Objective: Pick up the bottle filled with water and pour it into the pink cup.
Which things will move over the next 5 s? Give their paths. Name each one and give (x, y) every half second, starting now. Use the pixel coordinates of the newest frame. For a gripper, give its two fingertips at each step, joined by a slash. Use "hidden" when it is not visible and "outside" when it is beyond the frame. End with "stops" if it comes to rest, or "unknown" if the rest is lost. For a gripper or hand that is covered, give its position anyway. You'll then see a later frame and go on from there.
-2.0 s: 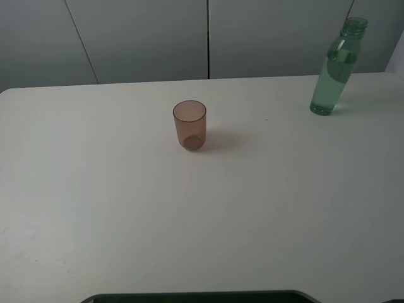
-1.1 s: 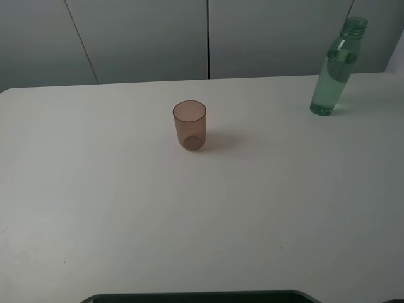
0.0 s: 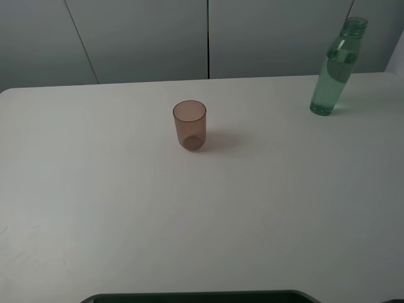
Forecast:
green transparent water bottle: (338, 67) (338, 67) (338, 67) (338, 67) (338, 67) (338, 67) (338, 66) (342, 64) (340, 64) (341, 61) (319, 19)
black robot gripper: outside outside (358, 52)/(401, 44) (340, 64)/(385, 57) (321, 71)/(369, 65) (318, 69)/(363, 64) (314, 68)/(356, 65) (314, 72)/(348, 69) (313, 74)/(345, 71) (314, 72)/(347, 68) (295, 26)/(329, 23)

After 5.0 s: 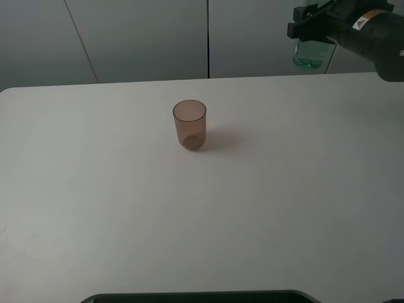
green transparent water bottle: (318, 15) (285, 22) (263, 47) (262, 60) (261, 61) (258, 59) (258, 62) (257, 65) stops
black robot gripper: (293, 22)/(327, 19) (263, 39)/(300, 32) (249, 74)/(279, 52) (254, 86)/(278, 57) (256, 86)/(271, 51) (255, 85)/(266, 49) (257, 88)/(264, 49) (258, 91)/(262, 49) (256, 92)/(257, 49) stops

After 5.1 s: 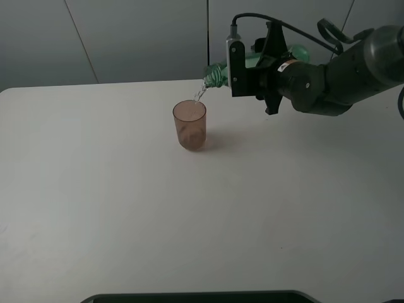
green transparent water bottle: (257, 66) (261, 64) (261, 62) (261, 61) (260, 61) (251, 52) (264, 18) (304, 20) (341, 35) (337, 44) (334, 50)
black robot gripper: (259, 92)/(258, 49) (262, 90)/(261, 46) (263, 88)/(260, 44) (263, 88)/(260, 44) (262, 87)/(261, 43) (248, 79)/(259, 39) (243, 38)/(275, 20) (276, 35)/(313, 26) (312, 47)/(348, 42) (309, 57)/(343, 53) (307, 63)/(340, 60)

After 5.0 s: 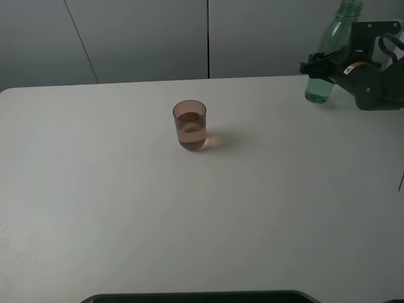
green transparent water bottle: (333, 51) (328, 60) (326, 62) stops
black robot gripper: (307, 64)/(340, 60) (304, 71)/(337, 67) (302, 71)/(345, 66) (343, 29)/(380, 27) (370, 1)/(403, 0) outside outside outside outside outside outside

